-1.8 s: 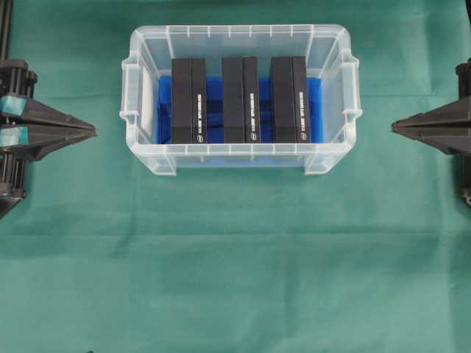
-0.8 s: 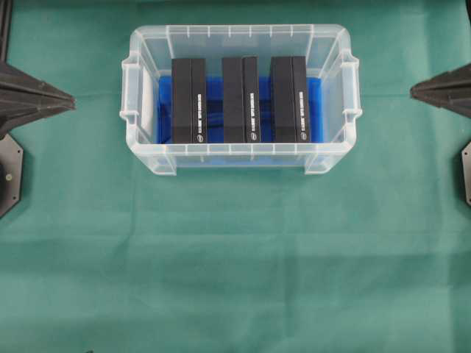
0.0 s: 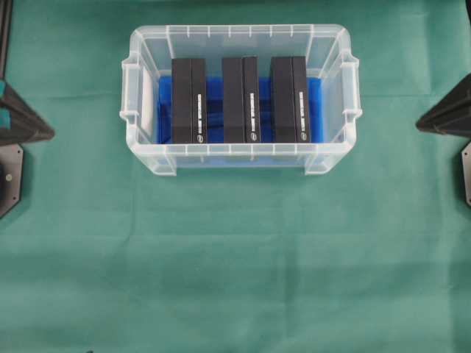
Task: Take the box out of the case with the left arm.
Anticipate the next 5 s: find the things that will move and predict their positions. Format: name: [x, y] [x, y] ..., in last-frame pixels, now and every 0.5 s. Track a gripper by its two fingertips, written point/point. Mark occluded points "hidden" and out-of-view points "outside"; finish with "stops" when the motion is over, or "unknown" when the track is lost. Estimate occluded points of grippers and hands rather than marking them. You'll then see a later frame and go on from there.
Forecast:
robot's left gripper: [49, 125]/[49, 126] [34, 135]/[34, 136] [31, 136]/[32, 137] [13, 136]/[14, 136] [14, 115]/[15, 115] [9, 79]/[10, 79] outside outside/[31, 88] outside/[31, 87] outside/[39, 84] [57, 68]/[117, 74]
robot's right gripper: [429, 126]/[429, 122] [468, 134]/[469, 131] [468, 133]/[469, 130] [469, 133]/[469, 129] [466, 134]/[467, 130] [466, 134]/[466, 130] [465, 131]/[466, 127] stops

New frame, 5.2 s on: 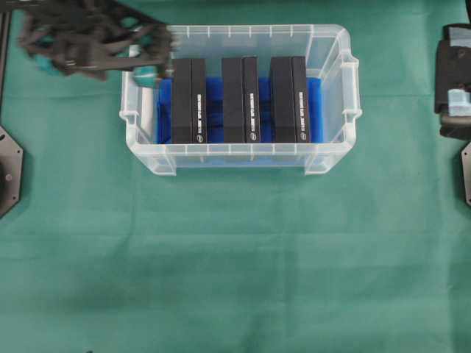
robot's left gripper: [103, 64]/[164, 73] [186, 71]/[248, 79] [224, 73]/[285, 81] [220, 67]/[281, 74] [220, 66]/[282, 73] [221, 66]/[282, 73] [219, 67]/[279, 74] [221, 78]/[278, 84] [219, 95]/[271, 100] [224, 96]/[274, 101] [222, 99]/[271, 105]

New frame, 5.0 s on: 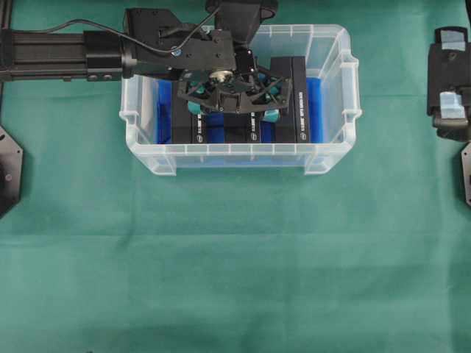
black RealSense box: [241, 103] [241, 102] [241, 102] [241, 101] [254, 87] [246, 75] [245, 75] [245, 75] [244, 75] [246, 106] [248, 145]
robot's left gripper: [222, 99]/[271, 105] [223, 100]/[271, 105] [233, 104]/[265, 106] [231, 98]/[263, 101] [241, 70]/[279, 71] [231, 55]/[271, 56] [230, 56]/[271, 56] [230, 55]/[270, 56] [230, 55]/[270, 56] [231, 61]/[271, 62] [236, 112]/[277, 113]

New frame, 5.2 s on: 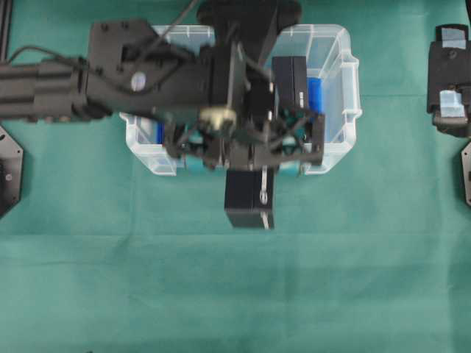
black RealSense box: [249, 163] [241, 190] [233, 217] [229, 220] [228, 224] [229, 227] [231, 229] stops
robot's left gripper: [236, 147]/[278, 149] [228, 211]/[271, 212] [218, 210]/[259, 212] [217, 215]/[253, 216] [219, 222]/[251, 223] [220, 224]/[252, 226] [211, 227]/[263, 229] [214, 215]/[269, 218] [222, 194]/[284, 202] [202, 192]/[263, 200] [119, 182]/[180, 191]

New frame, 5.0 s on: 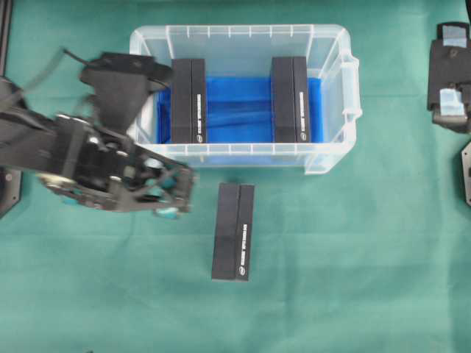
robot's left gripper: [120, 182]/[181, 191] [45, 169]/[103, 176] [44, 159]/[101, 165] [44, 103]/[101, 107] [40, 74]/[97, 77] [46, 74]/[103, 77] [104, 66]/[162, 70] [162, 70]/[222, 76] [161, 71]/[221, 77] [158, 74]/[218, 80] [157, 76]/[216, 82]

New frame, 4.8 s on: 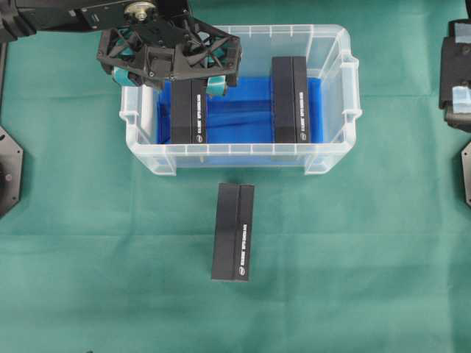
black RealSense box: [189, 104] [189, 104] [189, 104] [189, 104] [189, 104] [188, 104] [188, 104] [186, 97] [182, 84] [179, 77] [178, 79]
robot's left gripper: [157, 75]/[217, 81] [159, 77]/[217, 83] [159, 92]/[213, 98] [166, 101]/[217, 106] [169, 103]/[219, 108] [181, 103]/[211, 105] [180, 104]/[210, 106] [177, 98]/[209, 99] [162, 65]/[200, 64] [157, 52]/[197, 50] [157, 53]/[197, 52]

